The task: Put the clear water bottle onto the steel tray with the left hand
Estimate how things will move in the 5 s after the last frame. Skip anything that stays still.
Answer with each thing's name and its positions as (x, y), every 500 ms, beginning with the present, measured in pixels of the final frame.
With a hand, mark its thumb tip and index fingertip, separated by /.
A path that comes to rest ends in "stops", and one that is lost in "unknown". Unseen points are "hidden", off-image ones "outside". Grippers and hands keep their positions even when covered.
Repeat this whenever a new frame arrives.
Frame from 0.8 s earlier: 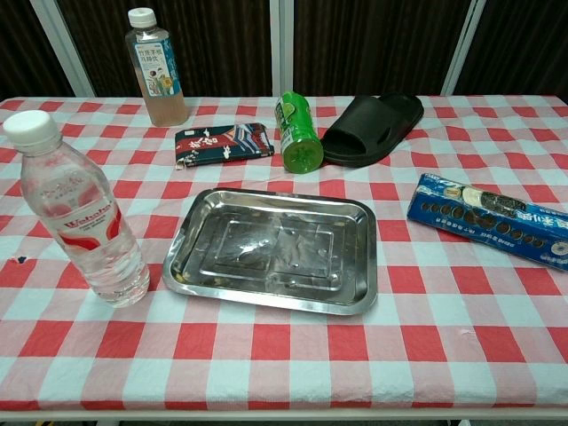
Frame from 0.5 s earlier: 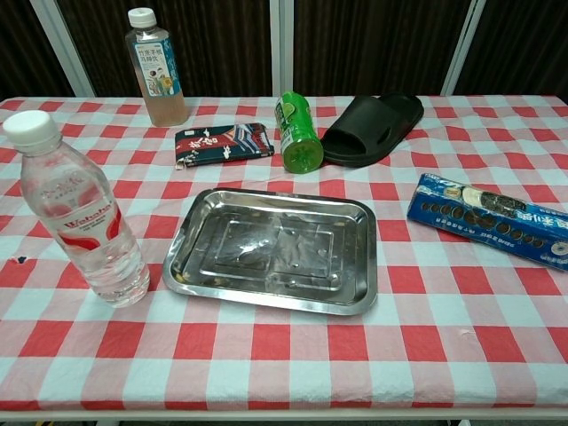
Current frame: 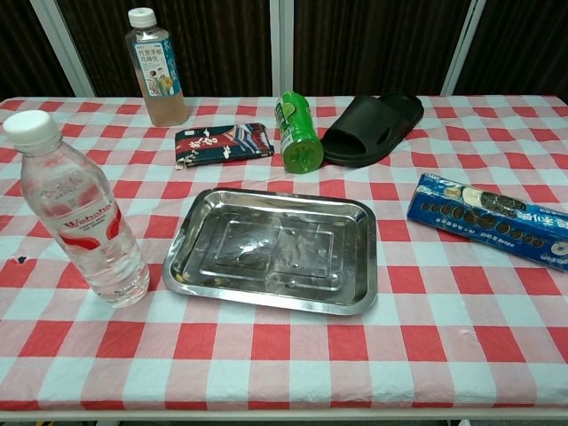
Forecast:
clear water bottle with red and white label: (81, 216) (81, 216) (81, 216) (81, 216) (81, 216) (83, 213) (73, 150) (75, 59) (83, 44) (98, 66) (87, 50)
left robot hand: outside outside (16, 250)/(21, 148) (49, 247)/(58, 146) (74, 241)/(87, 147) (86, 225)/(92, 158) (77, 155)/(76, 103) (80, 57)/(82, 25) (89, 38)/(92, 9) (104, 62)/(106, 20) (91, 42)/(95, 10)

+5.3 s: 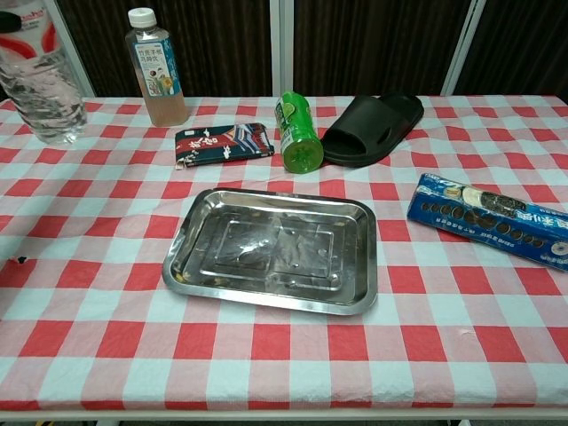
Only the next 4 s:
clear water bottle with red and white label: (21, 33) (86, 53) (156, 92) (219, 142) (215, 165) (204, 178) (201, 191) stops
left robot hand: (21, 22)/(27, 0) (92, 46)/(92, 7) (162, 87)/(160, 44) (228, 139)/(223, 93) (225, 165)/(219, 117) (215, 178)/(208, 129) (212, 189)/(210, 126) (214, 138)/(212, 69) (214, 38)/(201, 0)

